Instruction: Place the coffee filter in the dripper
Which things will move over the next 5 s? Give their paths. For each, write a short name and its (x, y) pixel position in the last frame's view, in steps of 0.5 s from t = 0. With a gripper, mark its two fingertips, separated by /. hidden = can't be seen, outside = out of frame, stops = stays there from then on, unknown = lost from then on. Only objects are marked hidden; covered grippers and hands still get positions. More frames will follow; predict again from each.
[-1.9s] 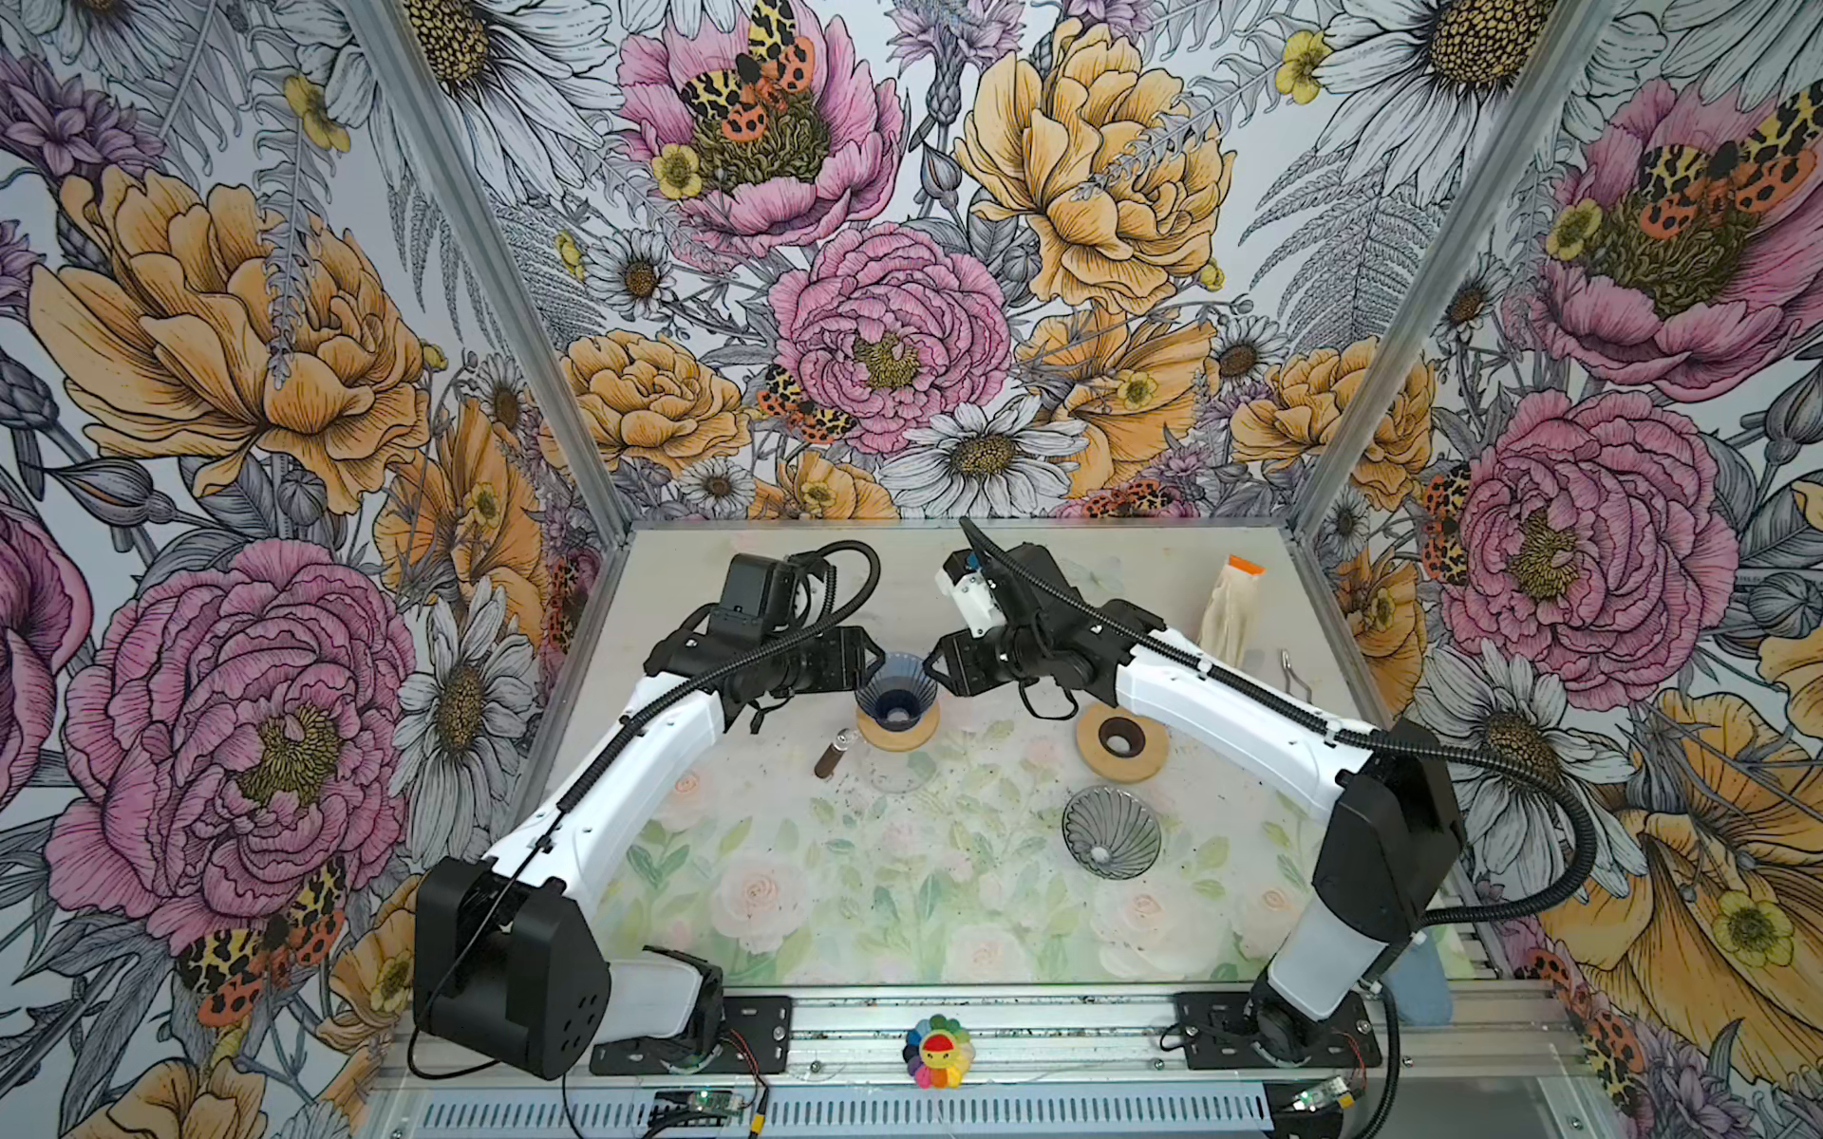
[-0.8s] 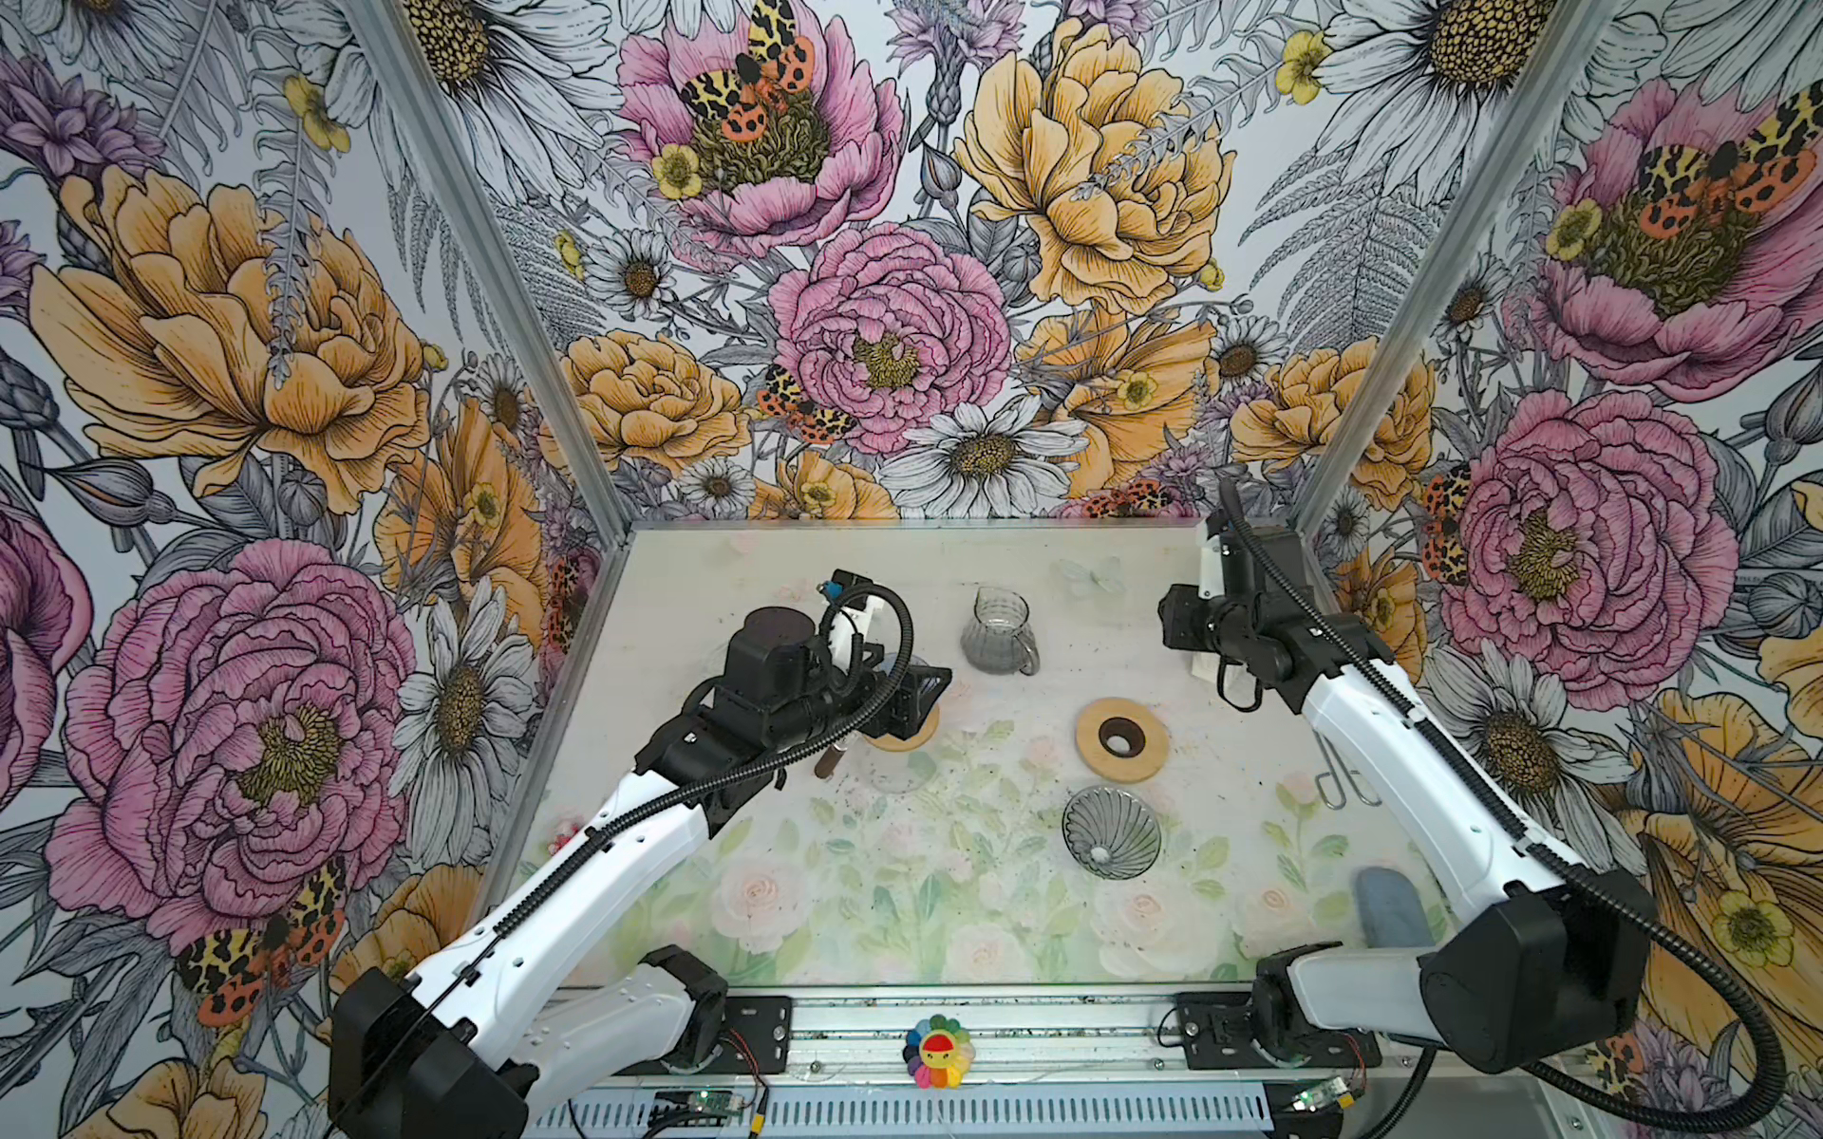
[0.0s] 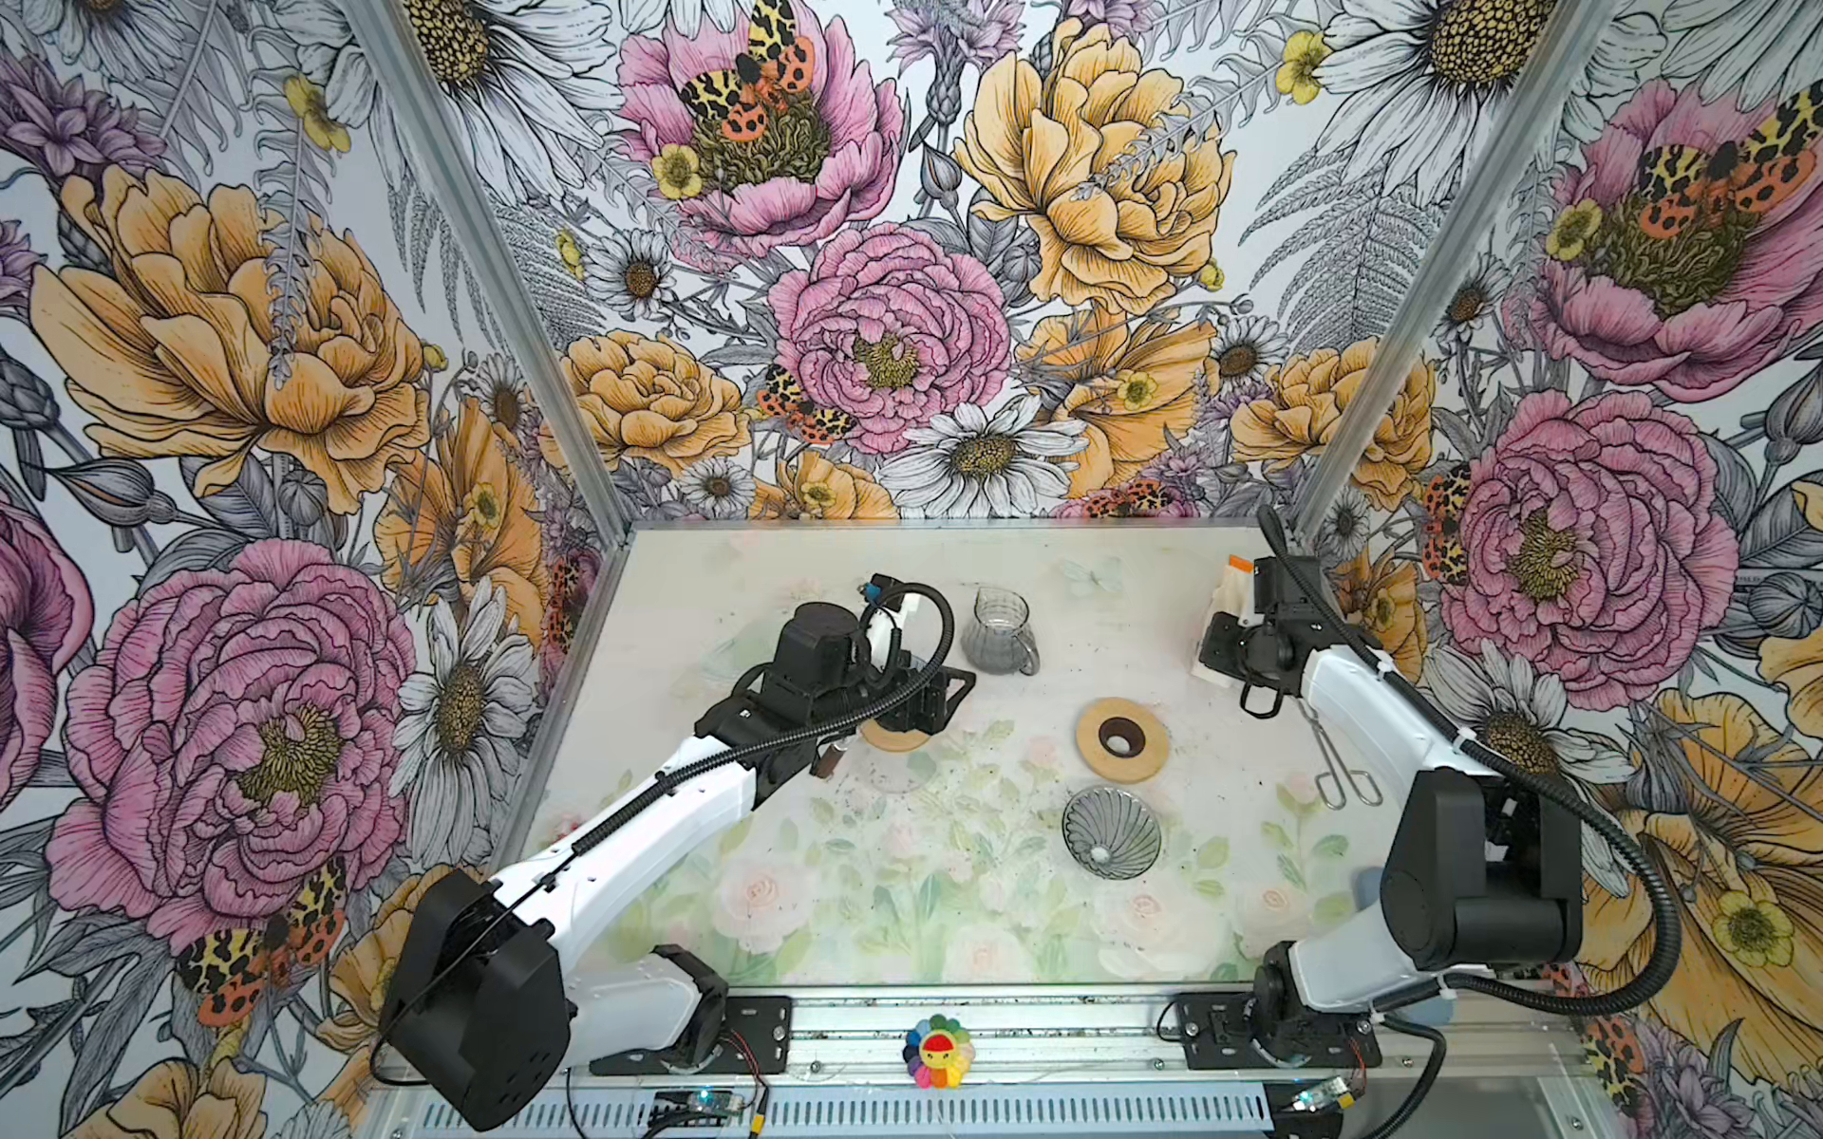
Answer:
robot's right gripper: (1210, 647)/(1230, 654) (1228, 630)/(1243, 634) (1223, 639)/(1238, 642) (1228, 631)/(1230, 632) (1228, 624)/(1230, 625) (1215, 638)/(1229, 643) (1234, 620)/(1254, 626) (1232, 640)/(1251, 645) stops

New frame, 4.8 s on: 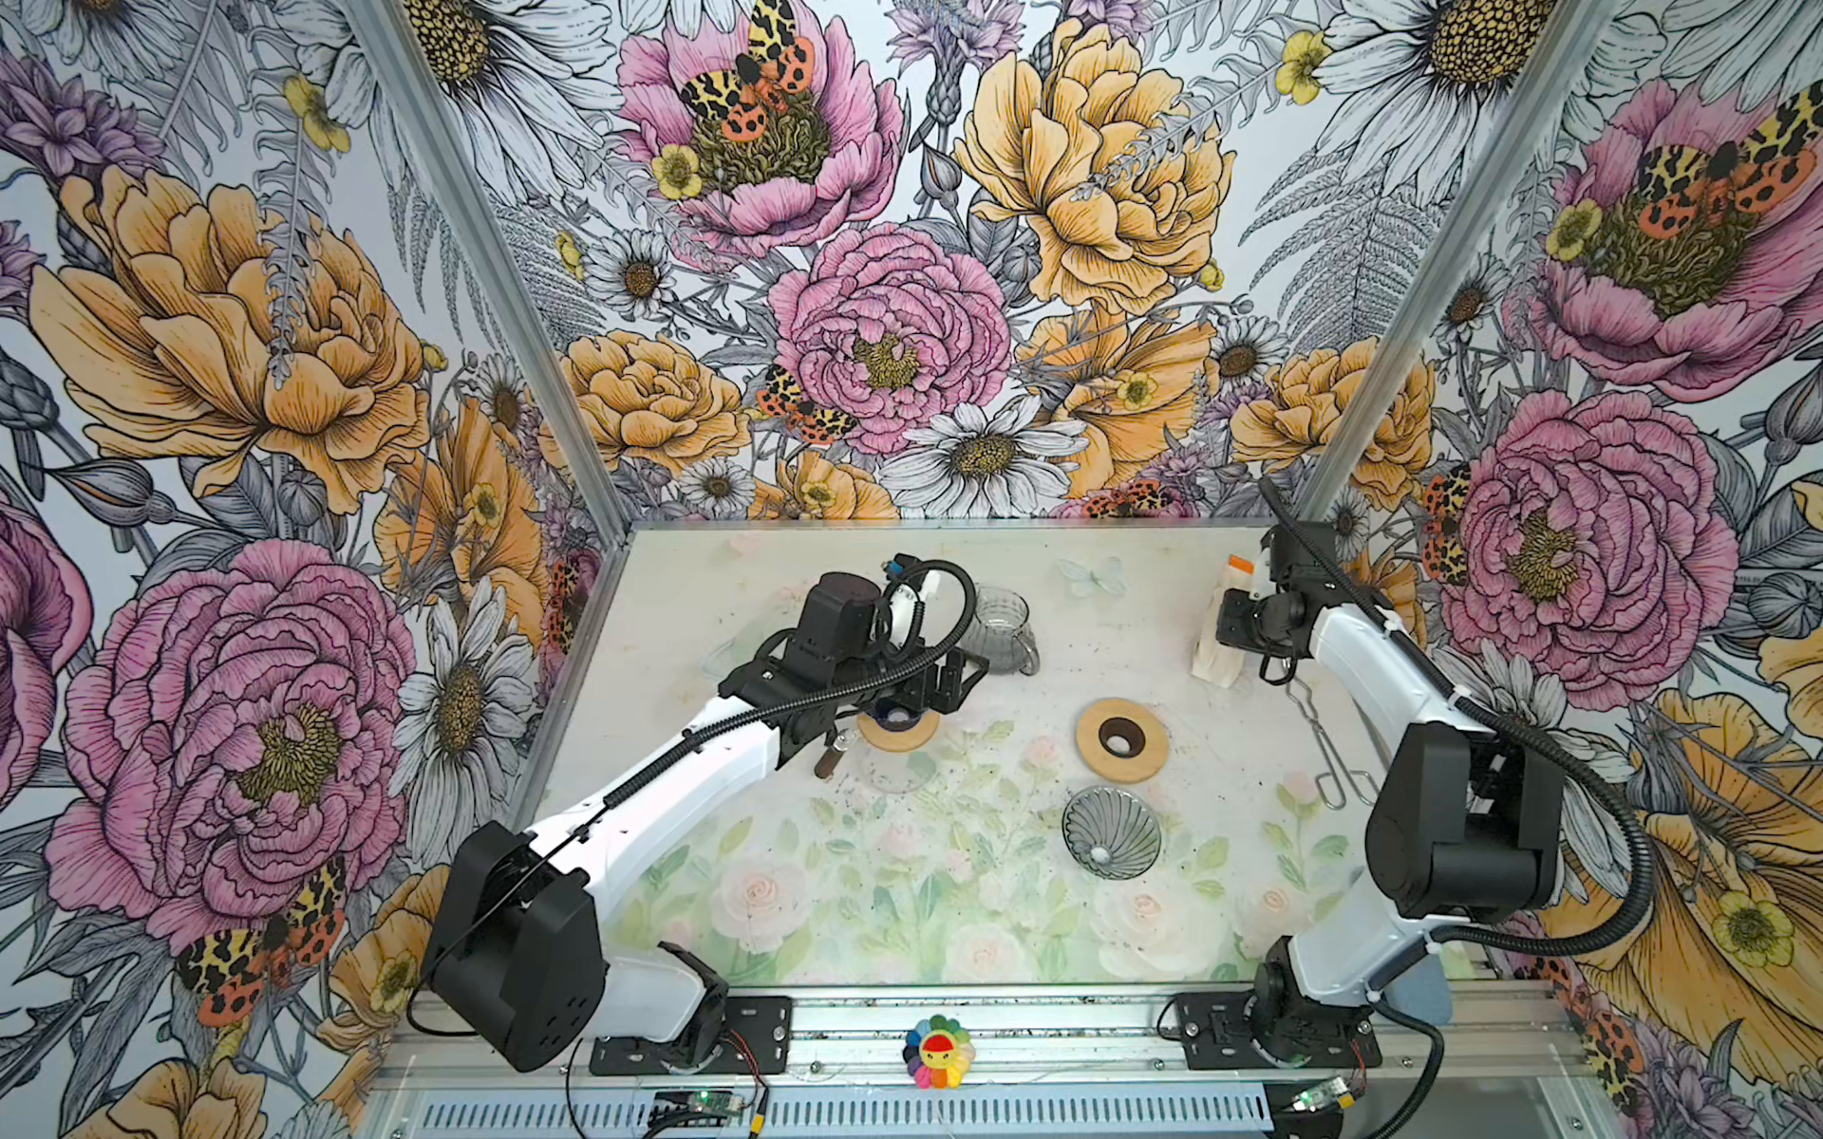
white paper coffee filter: (1225, 626) (1225, 626) (1225, 626) (1225, 626) (1225, 626) (1225, 626) (1222, 626) (1211, 625) (1110, 617) (1003, 641) (951, 666)
robot's left gripper: (927, 646)/(987, 667) (927, 647)/(987, 668) (928, 650)/(988, 671) (929, 646)/(989, 667) (932, 641)/(992, 661) (934, 641)/(994, 661) (935, 638)/(994, 658) (937, 627)/(997, 650) (894, 627)/(960, 652) (851, 641)/(920, 660) (837, 656)/(898, 667)
robot's right gripper: (1225, 626)/(1250, 632) (1234, 646)/(1247, 649) (1235, 646)/(1251, 650) (1218, 636)/(1243, 641) (1241, 639)/(1247, 641) (1242, 634)/(1244, 634) (1253, 622)/(1255, 623) (1220, 618)/(1222, 618) (1130, 612)/(1132, 612) (1027, 642)/(1029, 641) (972, 665)/(974, 663)

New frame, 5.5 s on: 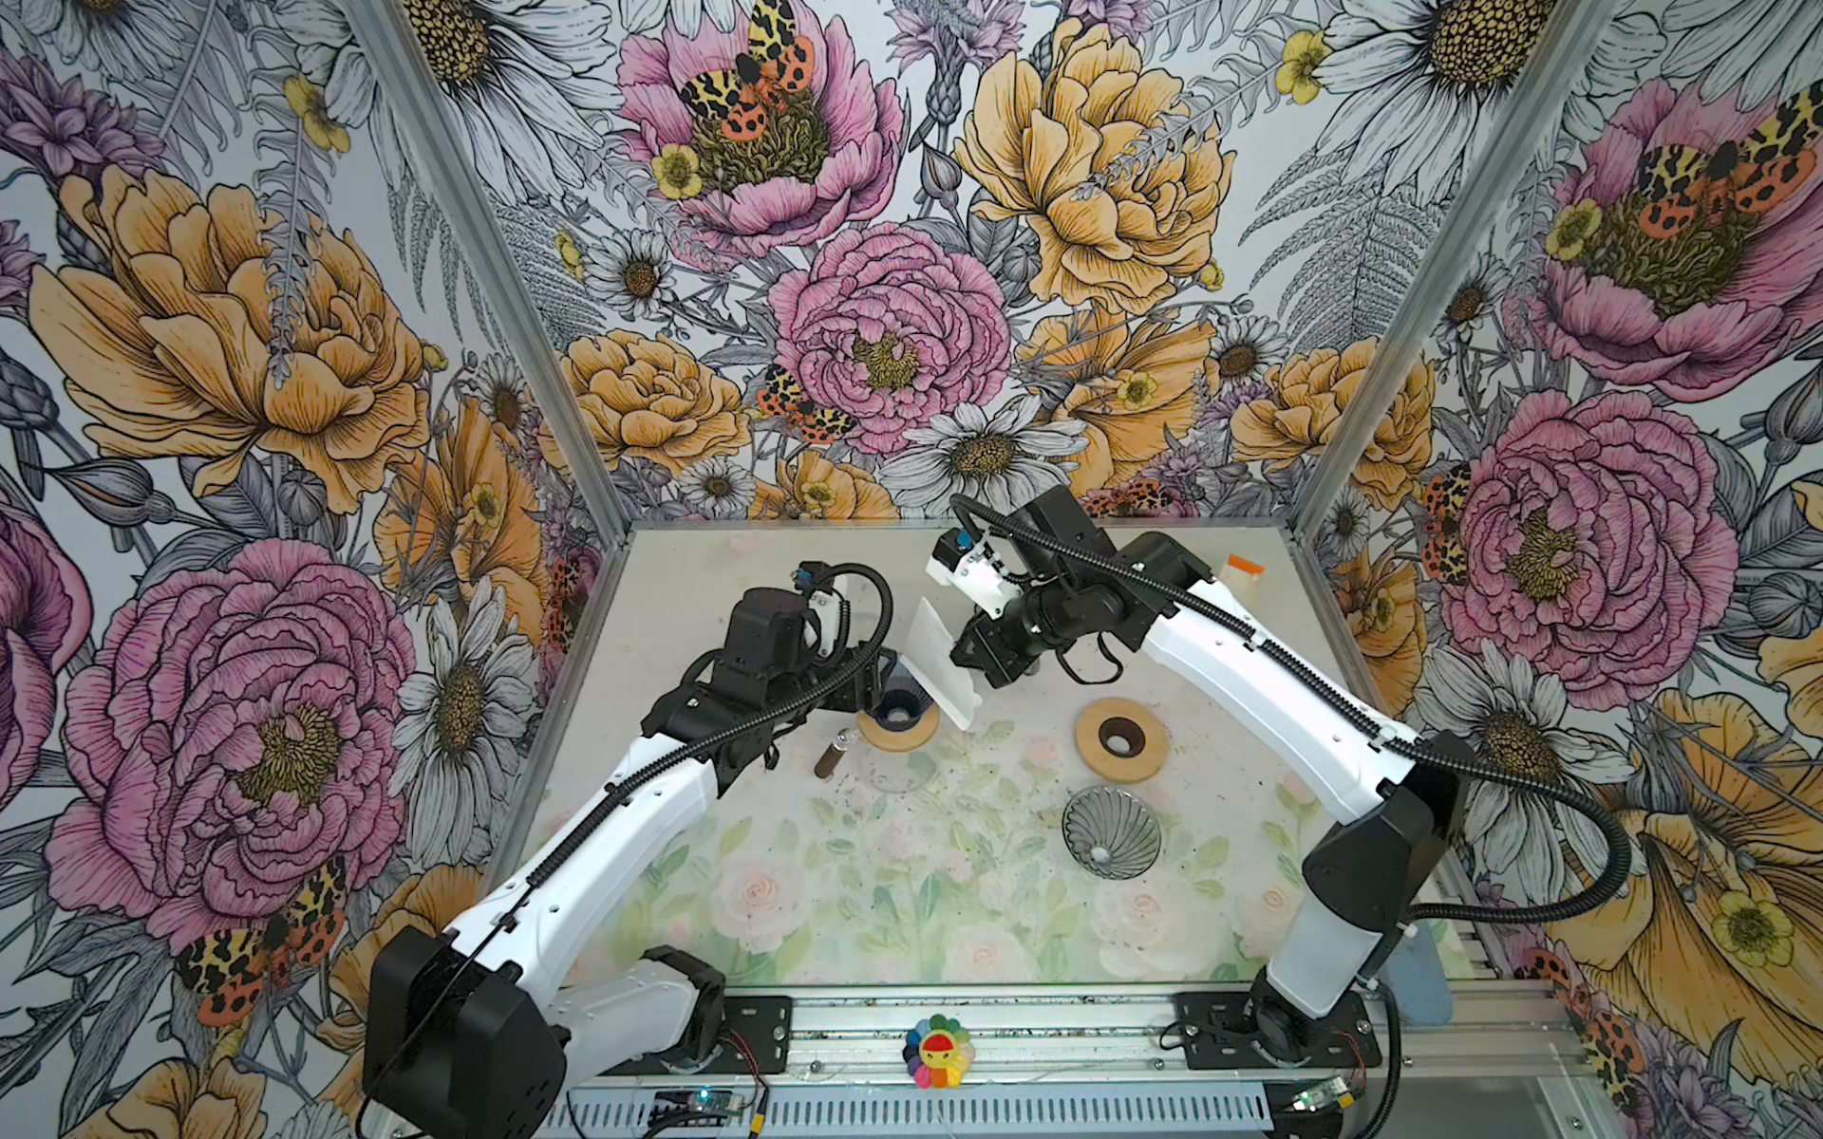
white paper coffee filter: (937, 663) (926, 663) (918, 664) (920, 675) (917, 687) stops
robot's right gripper: (956, 658)/(958, 656) (945, 655)/(946, 654) (945, 652)/(947, 651) (943, 659)/(953, 653) (923, 659)/(939, 651) (904, 659)/(922, 651) (893, 666)/(913, 658) (891, 653)/(918, 641) stops

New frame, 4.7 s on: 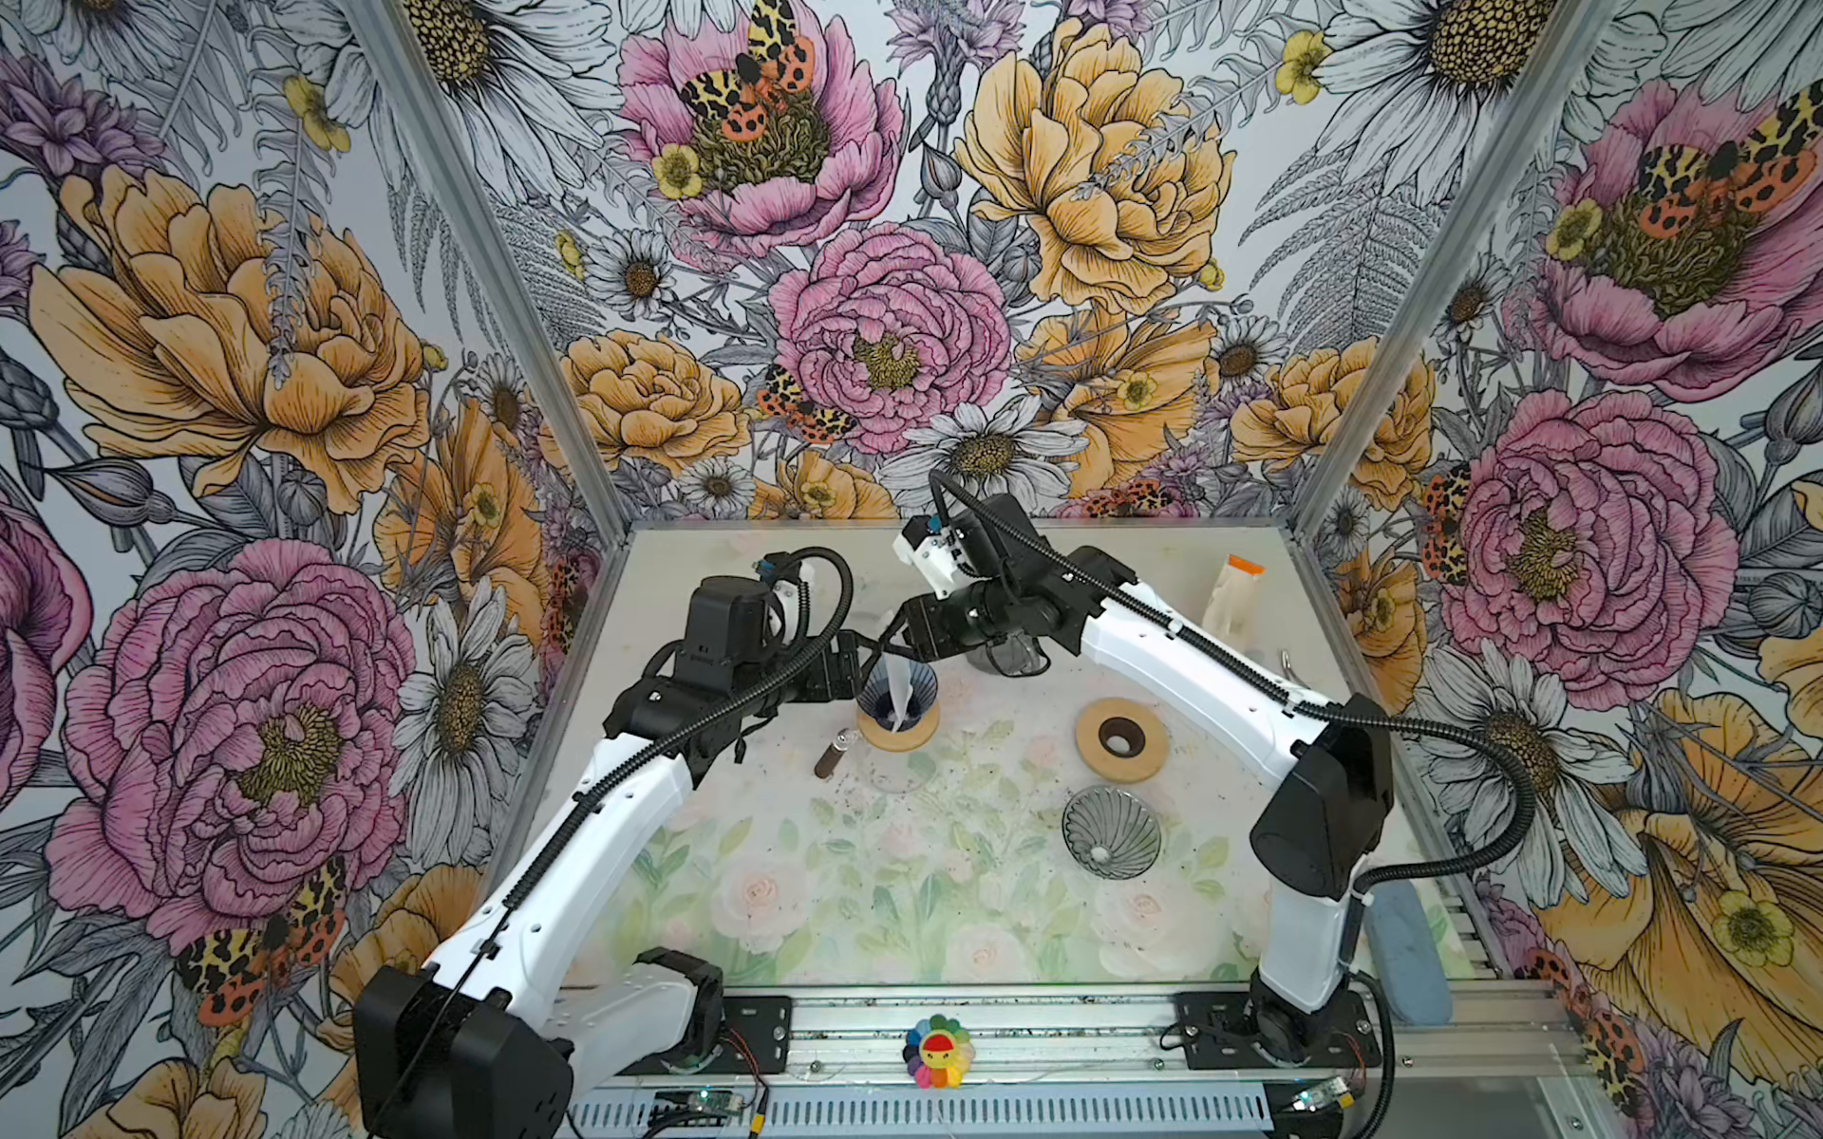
robot's right gripper: (882, 644)/(903, 638) (885, 647)/(910, 641) (885, 647)/(916, 641) (887, 646)/(918, 640) (899, 642)/(936, 635) (915, 642)/(954, 634) (911, 660)/(951, 650) (914, 671)/(953, 661) (900, 672)/(940, 660) (903, 671)/(945, 658) (911, 671)/(955, 657)

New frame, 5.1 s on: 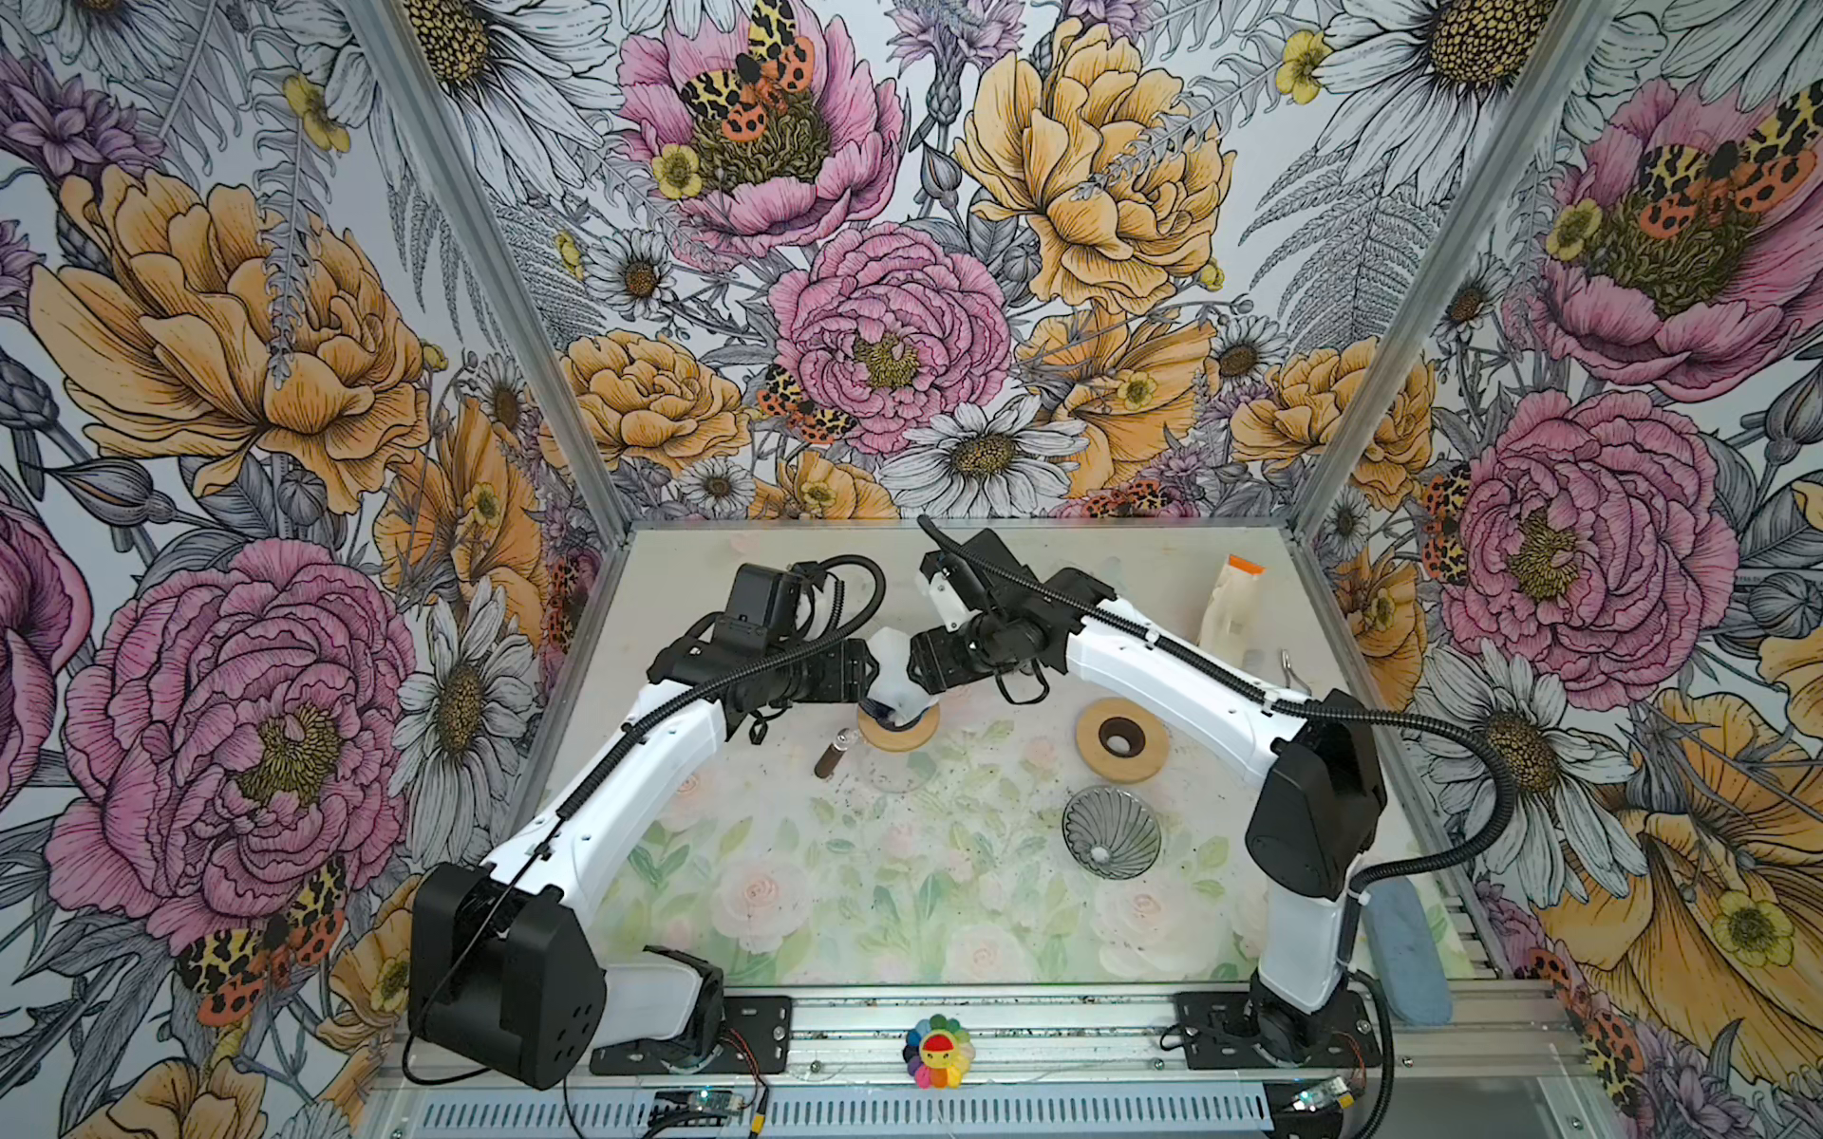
robot's left gripper: (823, 671)/(876, 670) (828, 682)/(881, 681) (830, 683)/(882, 681) (829, 678)/(882, 677) (829, 670)/(882, 669) (824, 672)/(877, 672) (826, 673)/(878, 674) (836, 673)/(889, 671) (848, 691)/(900, 684) stops

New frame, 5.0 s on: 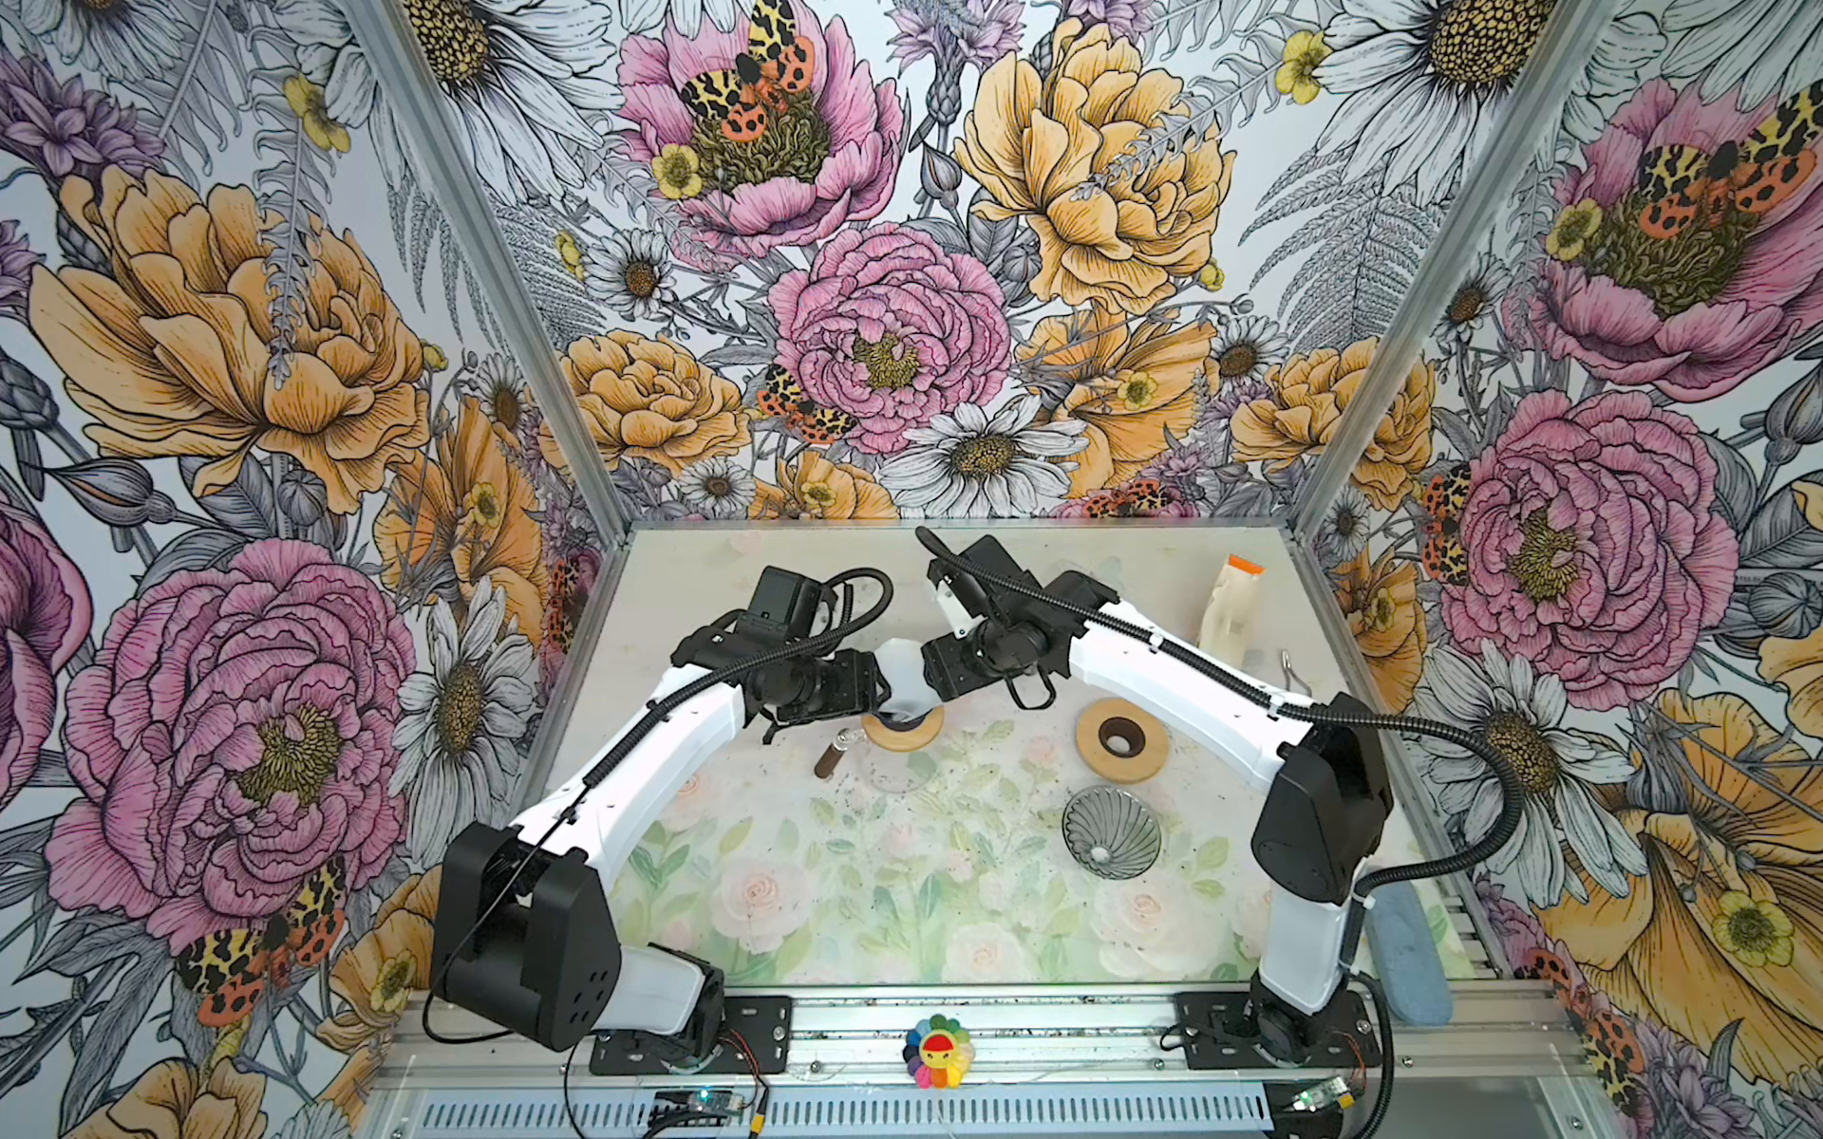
robot's left gripper: (841, 702)/(888, 693) (843, 695)/(889, 687) (837, 697)/(884, 689) (839, 674)/(887, 667) (817, 650)/(874, 645) (808, 621)/(881, 626) (864, 640)/(934, 664) (866, 673)/(934, 701) (863, 678)/(931, 704) (859, 677)/(928, 701) (841, 668)/(911, 687)
robot's right gripper: (927, 678)/(972, 659) (925, 679)/(969, 660) (924, 681)/(968, 661) (911, 664)/(956, 645) (922, 635)/(970, 616) (981, 624)/(1029, 609) (1103, 626)/(1146, 635) (1171, 697)/(1202, 725) (1120, 700)/(1152, 713) (1070, 679)/(1105, 672) (1028, 655)/(1059, 641)

